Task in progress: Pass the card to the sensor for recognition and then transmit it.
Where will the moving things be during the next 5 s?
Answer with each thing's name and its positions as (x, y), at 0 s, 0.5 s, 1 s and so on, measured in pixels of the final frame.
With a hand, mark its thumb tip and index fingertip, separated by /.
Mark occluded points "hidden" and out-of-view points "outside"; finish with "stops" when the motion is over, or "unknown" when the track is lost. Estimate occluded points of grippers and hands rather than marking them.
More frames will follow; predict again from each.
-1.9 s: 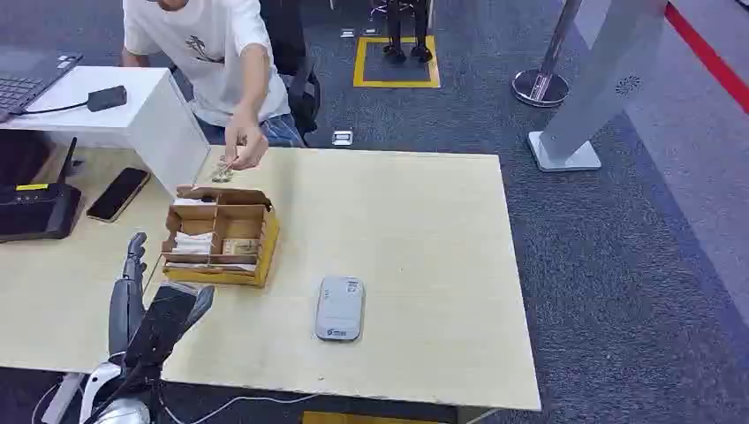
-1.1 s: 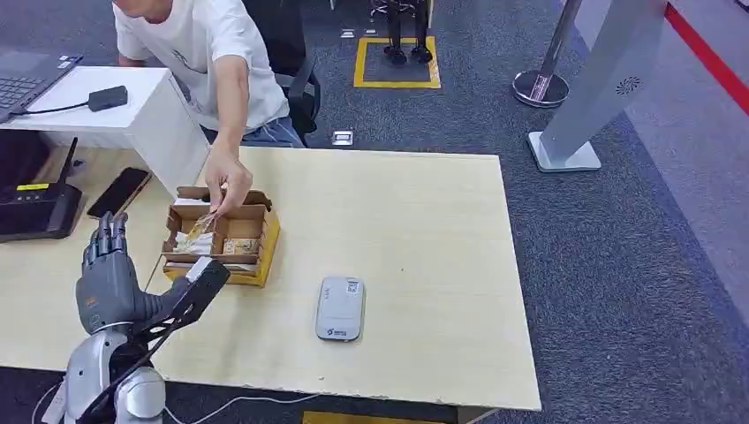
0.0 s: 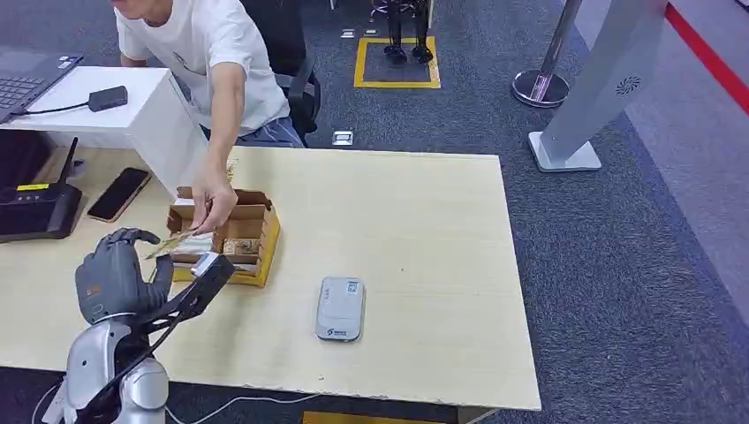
gold printed card: (171, 244) (167, 241) (190, 231) (253, 216) (328, 259) (328, 271) (322, 277) (305, 276) (289, 275) (283, 277) (300, 286)
grey robot hand: (165, 255)/(158, 240) (166, 246)/(162, 238) (187, 237)/(188, 226) (246, 222)/(250, 211) (324, 260)/(330, 248) (323, 273)/(329, 261) (315, 281)/(322, 269) (299, 282)/(305, 270) (283, 283)/(288, 271) (278, 286)/(282, 275) (294, 294)/(297, 283)
human hand: (195, 226)/(199, 232) (201, 198)/(216, 215) (243, 156)/(247, 162) (232, 164)/(234, 171) stops

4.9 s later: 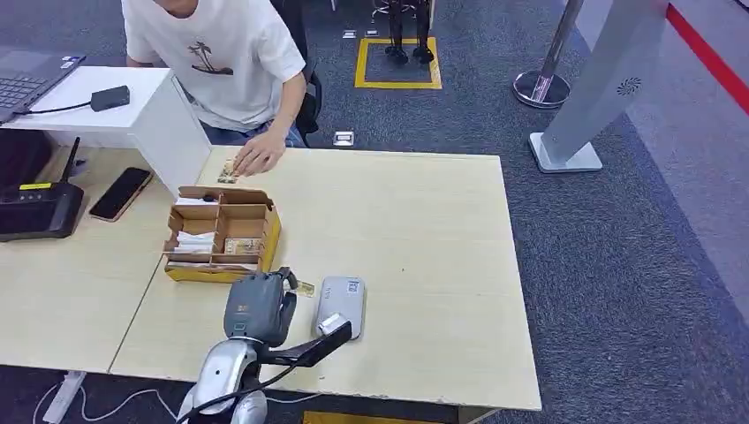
gold printed card: (297, 286) (309, 289) (327, 305) (344, 334) (261, 274) (152, 191) (133, 208) (138, 222) (177, 198) (251, 163) (255, 167)
grey robot hand: (291, 294)/(295, 282) (302, 295)/(306, 285) (319, 311)/(325, 302) (333, 338)/(341, 329) (247, 285)/(251, 271) (136, 212)/(135, 191) (114, 227)/(110, 217) (125, 244)/(111, 234) (131, 248)/(96, 228) (144, 256)/(93, 212) (200, 254)/(166, 187)
human hand: (235, 164)/(233, 173) (235, 164)/(233, 173) (235, 164)/(233, 173) (235, 164)/(233, 173) (228, 153)/(229, 162) (219, 139)/(225, 148) (137, 169)/(147, 199) (145, 198)/(142, 216) (181, 183)/(182, 192) (257, 160)/(264, 167) (301, 213)/(310, 228)

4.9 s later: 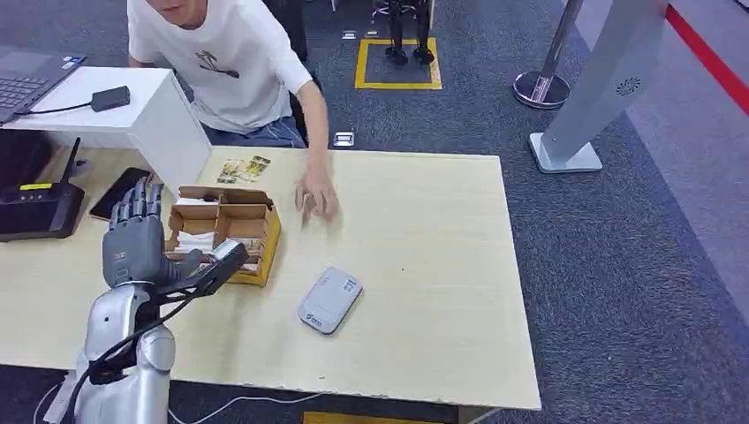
gold printed card: (255, 167) (255, 167) (254, 167) (254, 167) (255, 167) (255, 167) (252, 169) (246, 174) (242, 177) stops
grey card reader: (330, 300) (337, 299) (344, 299) stops
grey robot hand: (197, 252)/(158, 185) (213, 262)/(196, 197) (229, 272)/(235, 208) (230, 284)/(243, 219) (227, 296)/(243, 230) (223, 307)/(240, 241) (216, 300)/(224, 234) (211, 275)/(206, 207) (215, 273)/(210, 203) (226, 280)/(224, 213) (222, 273)/(219, 206)
human hand: (298, 206)/(304, 224) (310, 239)/(333, 248) (322, 271)/(362, 272) (321, 262)/(361, 263) (317, 243)/(353, 246) (293, 207)/(315, 213) (255, 171)/(260, 181) (247, 176)/(250, 183) (240, 178)/(240, 185) (222, 177)/(220, 184) (223, 176)/(223, 183)

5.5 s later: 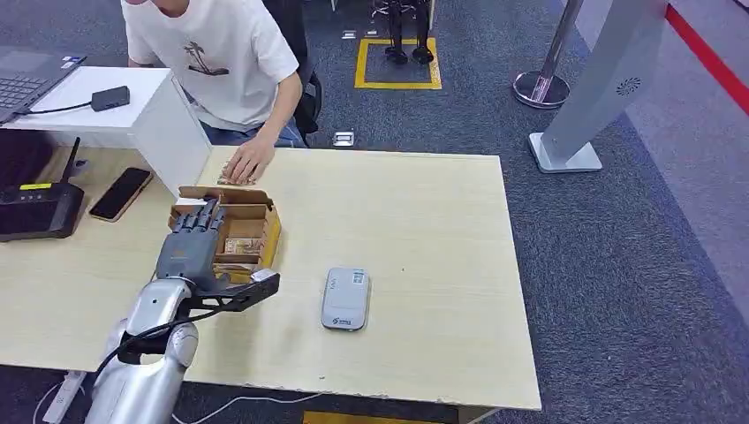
tan printed card: hidden hidden hidden hidden (231, 258) (230, 256) (219, 218) (208, 175) (185, 169) (145, 178) (154, 178)
grey robot hand: (227, 275)/(222, 210) (229, 280)/(225, 215) (229, 282)/(226, 218) (229, 274)/(229, 235) (228, 266)/(231, 248) (228, 260)/(230, 250) (215, 223)/(218, 213) (202, 180)/(204, 169) (178, 174)/(178, 164) (143, 183)/(140, 174) (147, 187)/(147, 175)
human hand: (226, 173)/(229, 180) (227, 173)/(230, 180) (229, 172)/(233, 180) (227, 173)/(231, 180) (225, 173)/(229, 180) (224, 171)/(227, 180) (224, 170)/(227, 179) (222, 160)/(229, 174) (197, 147)/(206, 170) (164, 159)/(164, 172) (172, 166)/(171, 173)

